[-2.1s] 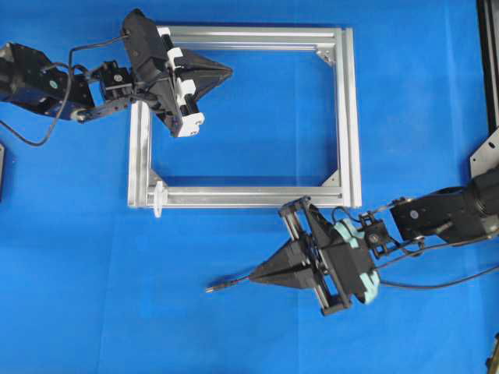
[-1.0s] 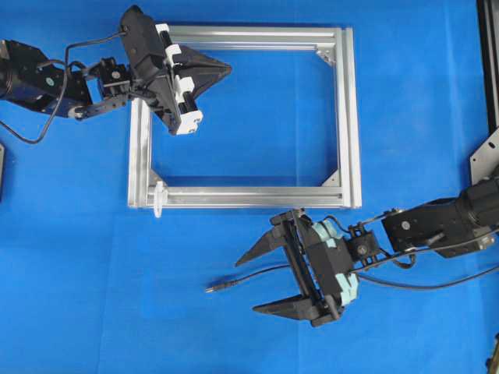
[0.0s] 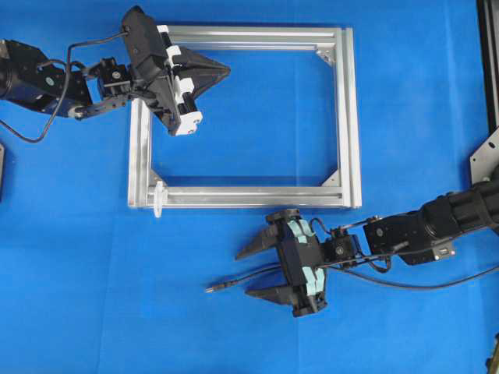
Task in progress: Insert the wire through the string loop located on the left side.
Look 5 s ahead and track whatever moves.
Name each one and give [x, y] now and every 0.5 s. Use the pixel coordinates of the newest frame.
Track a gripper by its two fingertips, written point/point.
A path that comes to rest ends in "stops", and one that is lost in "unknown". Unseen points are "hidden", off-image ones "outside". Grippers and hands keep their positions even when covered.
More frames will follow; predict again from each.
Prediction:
black wire with plug: [351, 274] [350, 275] [349, 274] [348, 273] [348, 273] [348, 271] [348, 260] [347, 233] [346, 227] [339, 230] [332, 233]
robot's right gripper: [247, 294]/[241, 263] [244, 279]/[244, 278] [244, 281]/[244, 280] [245, 282]/[245, 280] [245, 282]/[245, 280] [245, 282]/[245, 280] [243, 258]/[243, 257] [241, 206]/[241, 205] [241, 206]/[241, 205] [230, 207]/[230, 206] [212, 207]/[212, 206]

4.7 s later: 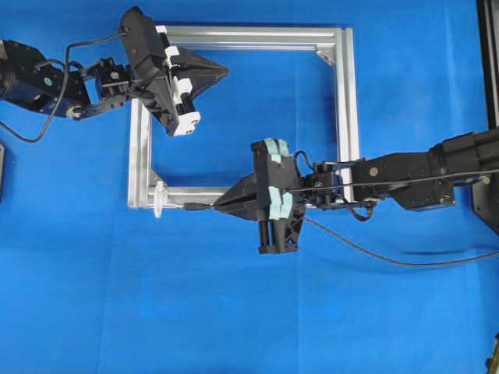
black wire with plug: [334, 233] [331, 234] [331, 234] [331, 234] [331, 234] [324, 235] [315, 235] [312, 236] stops
robot's left gripper: [227, 69]/[228, 72] [225, 70]/[227, 74] [225, 70]/[226, 73] [225, 70]/[226, 73] [225, 70]/[226, 73] [225, 70]/[226, 73] [225, 70]/[226, 73] [221, 70]/[223, 73] [202, 74]/[204, 77] [145, 92]/[146, 96] [141, 104]/[142, 107]
robot's right gripper: [217, 208]/[217, 207] [212, 207]/[212, 206] [211, 206]/[212, 205] [211, 207]/[211, 206] [212, 207]/[212, 206] [200, 206]/[200, 205] [180, 202]/[180, 201] [170, 201]/[170, 200] stops

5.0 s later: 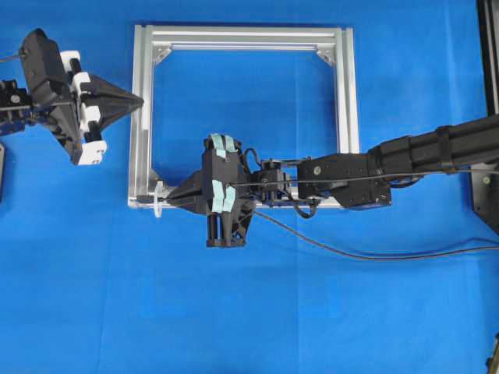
black wire with plug: [310, 236] [310, 238] [310, 238] [310, 238] [310, 238] [310, 238] [310, 238] [310, 238] [310, 238] [294, 239] [279, 242]
robot's left gripper: [141, 101]/[142, 104] [136, 174]/[136, 178] [130, 183]/[130, 188] [136, 161]/[130, 214] [148, 172]/[144, 220] [148, 172]/[144, 220] [147, 183]/[143, 215] [147, 199]/[146, 207] [148, 199]/[147, 207] [112, 197]/[111, 205] [79, 190]/[77, 198]
robot's right gripper: [169, 200]/[169, 199] [169, 202]/[169, 201] [169, 203]/[169, 202] [169, 202]/[169, 201] [169, 203]/[169, 202] [169, 203]/[169, 202] [169, 202]/[169, 201] [170, 204]/[170, 202] [170, 229]/[174, 178] [172, 232]/[176, 181] [172, 233]/[176, 182]

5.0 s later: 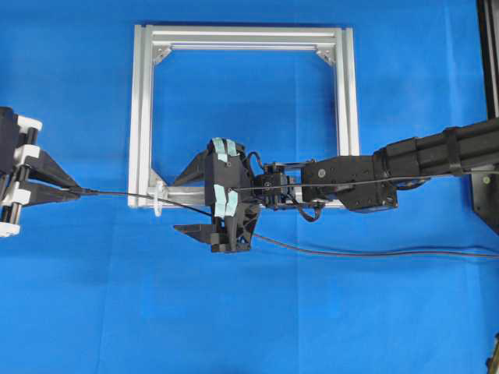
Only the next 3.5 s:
black wire with plug: [279, 242] [282, 242] [291, 240] [299, 238] stops
robot's left gripper: [79, 190]/[77, 198] [79, 191]/[78, 199] [83, 173]/[75, 215] [81, 164]/[72, 209] [81, 150]/[74, 196] stops
robot's right gripper: [172, 233]/[176, 182] [172, 235]/[175, 183] [172, 236]/[175, 184] [170, 233]/[173, 177] [171, 222]/[173, 163] stops

